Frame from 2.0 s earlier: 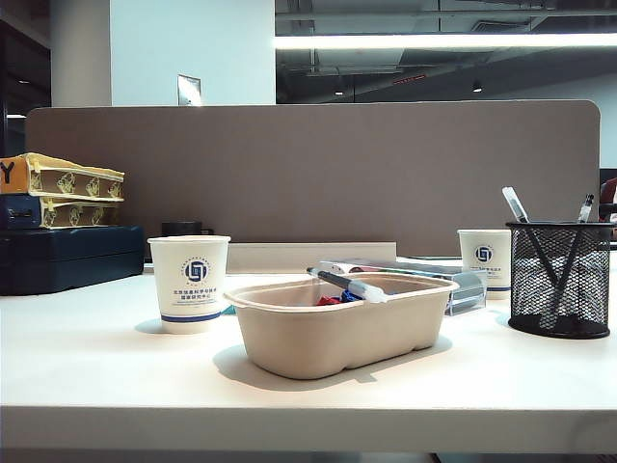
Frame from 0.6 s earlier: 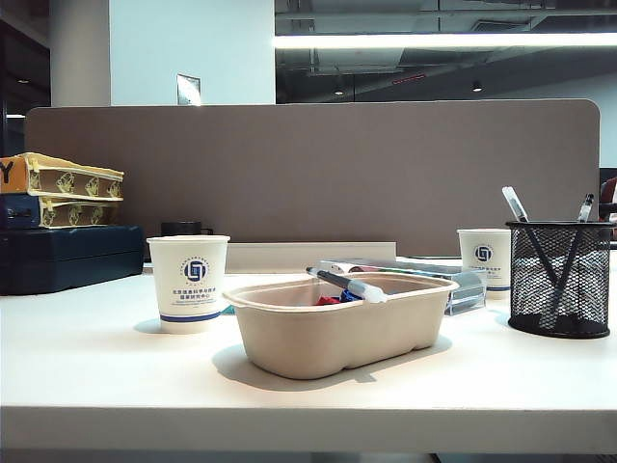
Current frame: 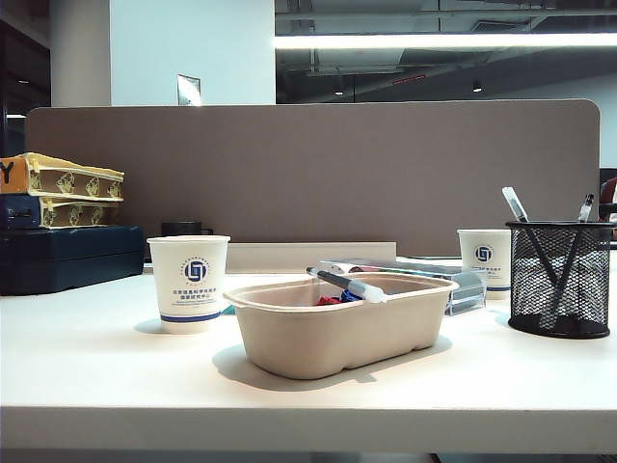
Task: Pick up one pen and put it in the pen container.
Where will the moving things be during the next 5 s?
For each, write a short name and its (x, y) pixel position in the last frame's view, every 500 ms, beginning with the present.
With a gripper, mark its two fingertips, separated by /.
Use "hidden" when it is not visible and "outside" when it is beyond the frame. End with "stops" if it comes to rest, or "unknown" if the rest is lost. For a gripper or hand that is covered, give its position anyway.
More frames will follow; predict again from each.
robot's left gripper: outside outside outside (147, 64)/(154, 53) (163, 88)/(173, 82) (143, 111)/(153, 107) (165, 133)/(175, 130) (172, 156)/(183, 153) (173, 154)/(183, 151) (173, 154)/(183, 152) (169, 164)/(179, 162)
robot's right gripper: outside outside outside outside (435, 7)/(451, 16) (389, 68)/(407, 74) (360, 116)/(378, 119) (342, 157)/(360, 159) (315, 184)/(336, 187) (307, 209)/(330, 210) (315, 231)/(341, 228)

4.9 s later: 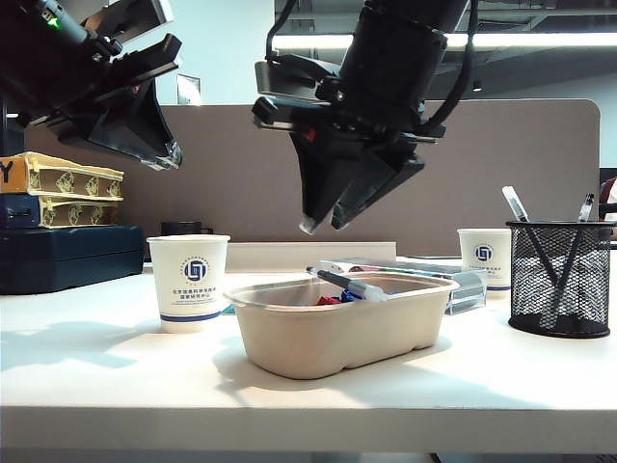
black pen with translucent cap: (347, 285) (347, 285) (349, 285) (334, 284) (331, 283) (331, 283) (327, 231) (347, 153) (326, 61) (306, 14) (274, 10)
robot's left gripper: (170, 162)/(180, 160) (169, 165)/(179, 162) (165, 171)/(176, 169) (165, 172)/(175, 170) (165, 172)/(175, 170) (163, 176)/(173, 174) (177, 127)/(187, 123) (214, 79)/(223, 70) outside outside (261, 14)/outside
robot's right gripper: (308, 224)/(332, 222) (313, 235)/(340, 234) (307, 248)/(335, 248) (316, 285)/(344, 284) (322, 285)/(332, 285) (323, 285)/(331, 285) (310, 237)/(318, 237) (341, 161)/(348, 162) (330, 43)/(337, 47) (294, 14)/(301, 19) outside

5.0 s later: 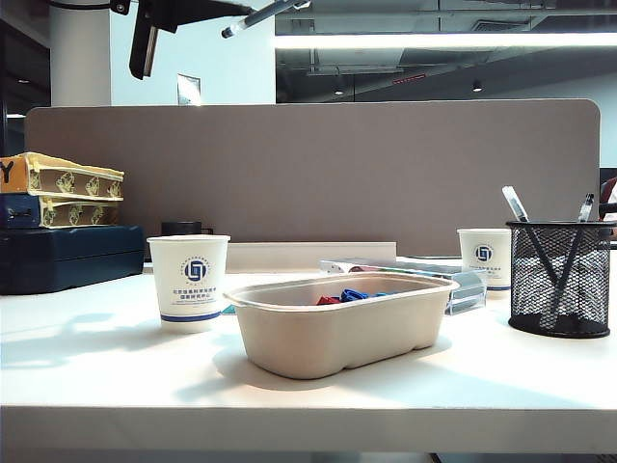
black pen with translucent cap: (273, 10) (293, 14) (285, 5) hidden hidden hidden hidden hidden hidden (310, 24) (372, 56)
robot's left gripper: (261, 13)/outside outside outside outside (267, 8)/outside outside outside outside outside outside outside
robot's right gripper: outside (300, 2)/(305, 4) outside outside outside outside outside outside outside outside outside

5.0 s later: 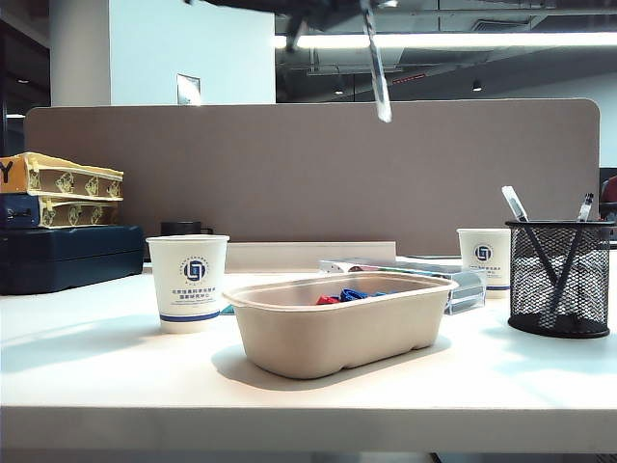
black pen with translucent cap: (374, 57) (442, 77) (485, 97) (516, 123) (528, 153) (539, 195) (535, 235) (557, 254) stops
black pen with white cap: (543, 254) (543, 254) (543, 254) (543, 254) (543, 254) (543, 254) (543, 254) (555, 256) stops
robot's left gripper: outside (464, 6)/(466, 4) (500, 30)/(502, 28) (538, 39)/(540, 38) (550, 69)/(552, 68) (568, 108)/(570, 107) (574, 161)/(577, 159) (566, 132)/(586, 124) (511, 72)/(528, 63) (424, 4)/outside outside

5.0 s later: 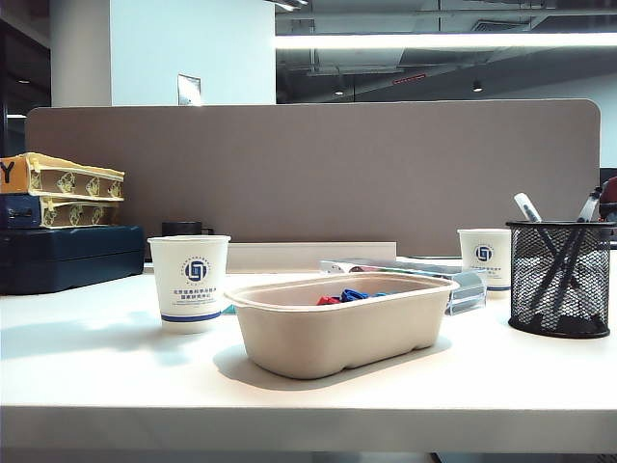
robot's left gripper: (301, 1)/outside outside outside outside outside (51, 29)/(53, 29) (3, 8)/(5, 7) outside outside outside outside

